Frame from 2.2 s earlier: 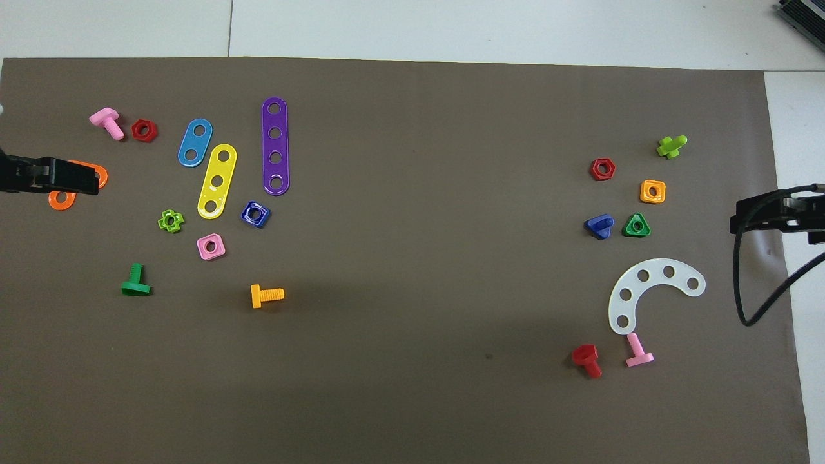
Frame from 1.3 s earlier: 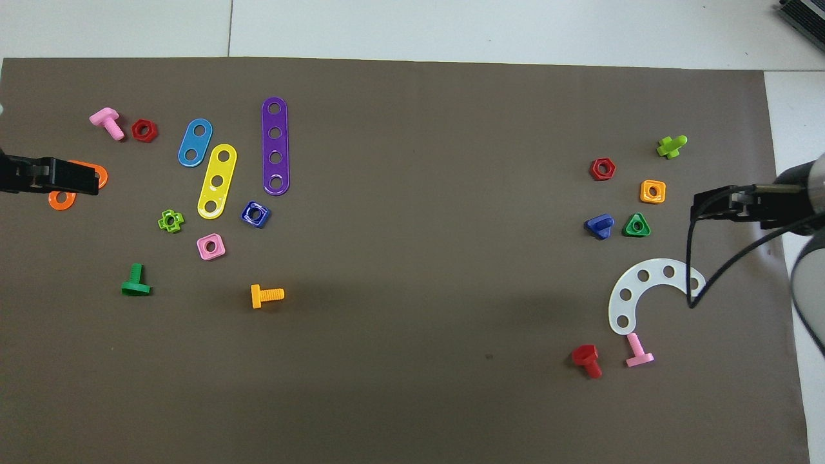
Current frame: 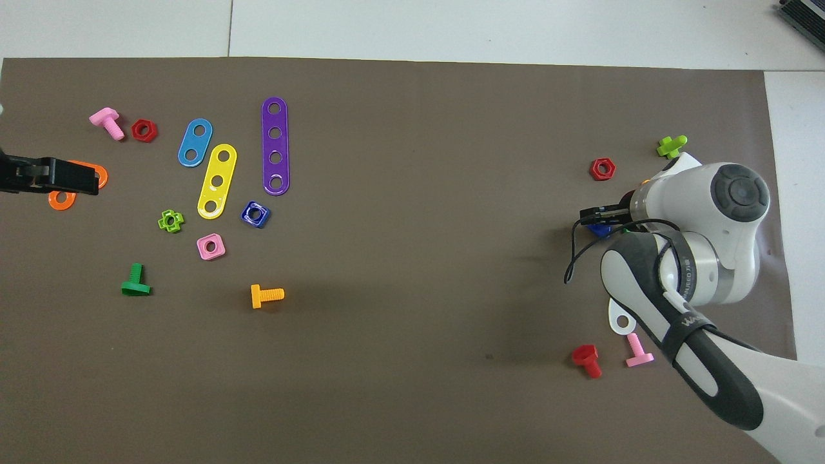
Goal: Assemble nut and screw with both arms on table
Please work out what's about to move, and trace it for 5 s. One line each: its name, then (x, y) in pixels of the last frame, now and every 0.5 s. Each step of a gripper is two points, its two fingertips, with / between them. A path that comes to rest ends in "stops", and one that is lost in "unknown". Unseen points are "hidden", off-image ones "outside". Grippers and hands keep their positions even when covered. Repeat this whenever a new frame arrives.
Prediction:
blue triangular-head screw: (599, 227) (599, 227) (599, 227) (599, 227) (568, 214) (537, 200) (481, 206) hidden hidden (402, 233) (402, 233)
robot's left gripper: (88, 184)/(12, 183) (88, 184)/(12, 183) (88, 184)/(12, 183) (88, 184)/(12, 183) (88, 184)/(12, 183) (88, 184)/(12, 183) (88, 184)/(12, 183) (88, 184)/(12, 183) (88, 184)/(12, 183) (92, 188)/(16, 186) (114, 204)/(42, 202)
robot's right gripper: (626, 215)/(586, 218) (614, 221)/(593, 223) (612, 222)/(593, 223) (608, 222)/(594, 224) (605, 223)/(596, 223) (553, 192)/(543, 192) (464, 206)/(454, 205) (407, 229)/(398, 227) (417, 229)/(392, 223) (493, 199)/(443, 180) (698, 190)/(638, 174)

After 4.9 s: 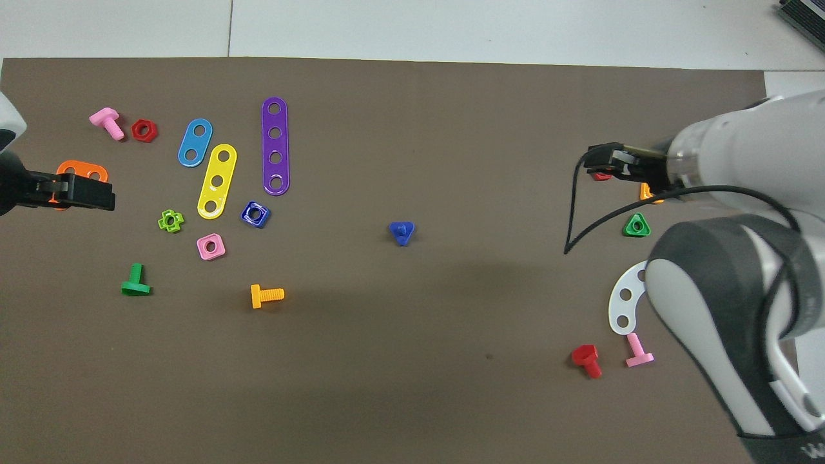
blue square nut: (255, 214) (255, 214) (255, 214) (255, 214) (256, 214) (257, 213) (259, 213) (261, 213) (270, 200) (328, 212) (380, 228)
robot's left gripper: (104, 199)/(30, 197) (164, 199)/(101, 195) (236, 190)/(189, 181) (261, 200)/(223, 185) (270, 216)/(237, 199) (270, 223)/(241, 207) (266, 221)/(244, 209) (264, 219)/(246, 208) (279, 201)/(257, 197) (342, 211)/(318, 212) (387, 223)/(363, 226)
robot's right gripper: (651, 184)/(593, 167) (800, 222)/(731, 205) (811, 220)/(741, 203) (802, 226)/(732, 210) (794, 223)/(725, 208) stops

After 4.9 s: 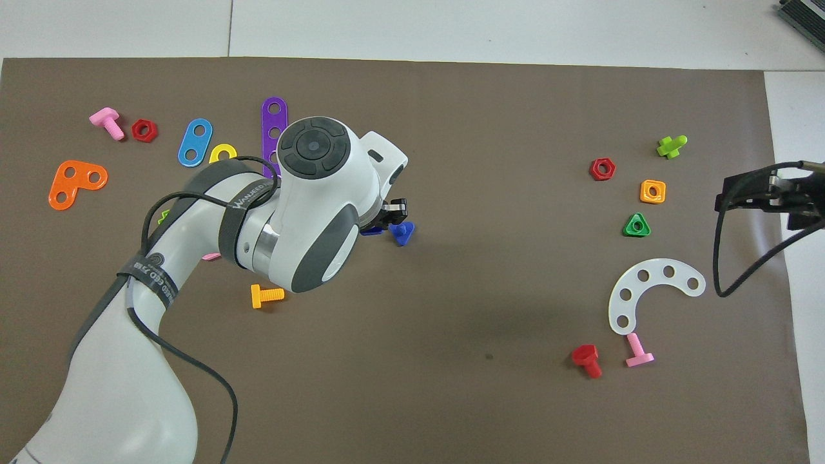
blue square nut: (371, 226) (405, 235) (411, 233) (405, 233) stops
robot's left gripper: (382, 221)/(357, 224) (413, 233)/(389, 236) (421, 231)/(397, 235) (418, 229)/(395, 232) (415, 227)/(392, 231) (413, 230)/(390, 233) (415, 233)/(389, 236) (422, 224)/(377, 231) (317, 152)/(269, 161) (176, 149)/(121, 154) (144, 182)/(77, 187)

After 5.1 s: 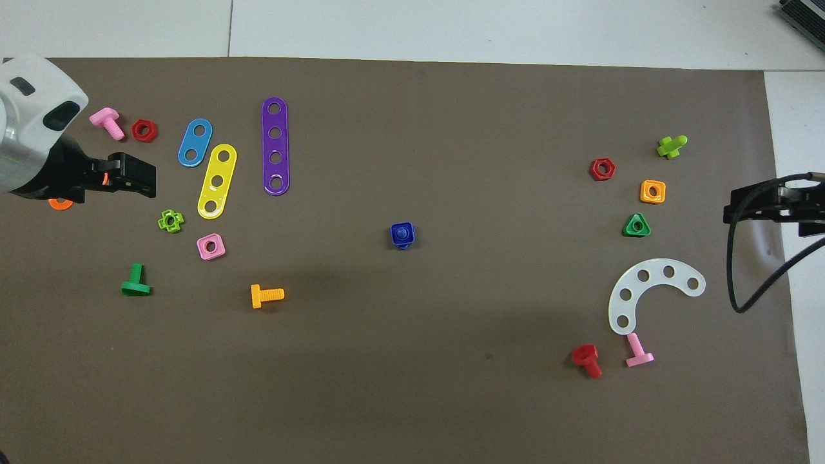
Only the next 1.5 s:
robot's left gripper: (147, 187)/(79, 193) (146, 181)/(77, 187) (124, 177)/(53, 183) (119, 198)/(45, 201)

